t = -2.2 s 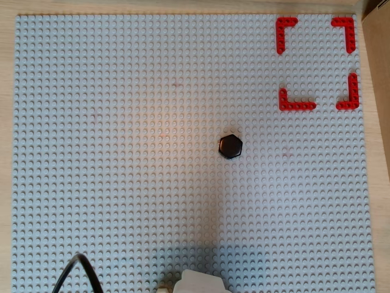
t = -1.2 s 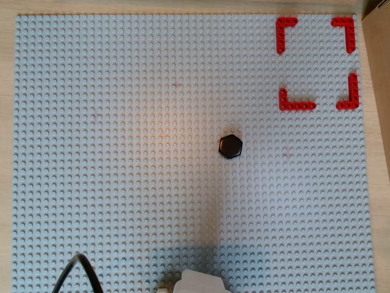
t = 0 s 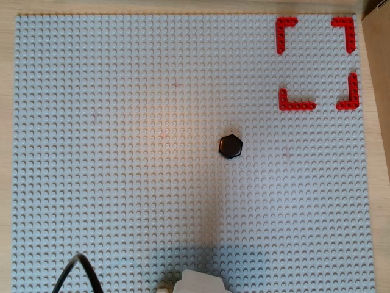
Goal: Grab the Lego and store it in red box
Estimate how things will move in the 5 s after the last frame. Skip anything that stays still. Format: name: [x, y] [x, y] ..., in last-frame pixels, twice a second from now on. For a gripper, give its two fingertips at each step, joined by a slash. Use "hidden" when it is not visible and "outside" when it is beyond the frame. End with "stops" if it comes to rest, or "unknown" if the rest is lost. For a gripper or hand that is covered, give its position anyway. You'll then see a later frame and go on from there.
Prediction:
white robot gripper: outside outside outside outside outside [195, 178]/[206, 175] [228, 160]/[250, 157] [223, 156]/[252, 152] [217, 153]/[248, 148] [216, 153]/[247, 147] [217, 157]/[248, 151]

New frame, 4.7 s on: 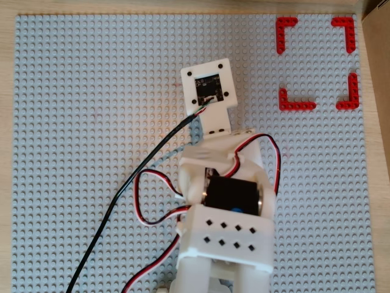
white robot gripper: [216, 154]/[247, 148] [217, 160]/[249, 154] [218, 164]/[250, 157] [219, 160]/[250, 154] [209, 157]/[241, 149] [203, 153]/[234, 144] [206, 152]/[234, 144] [216, 149]/[239, 143] [244, 126]/[268, 123] [272, 104]/[296, 103] [293, 91]/[317, 93]

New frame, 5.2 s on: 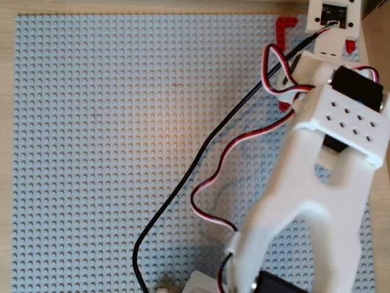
white robot gripper: [302, 86]/[326, 89] [301, 85]/[335, 91] [276, 159]/[300, 166] [224, 263]/[238, 271] outside outside outside outside outside outside outside

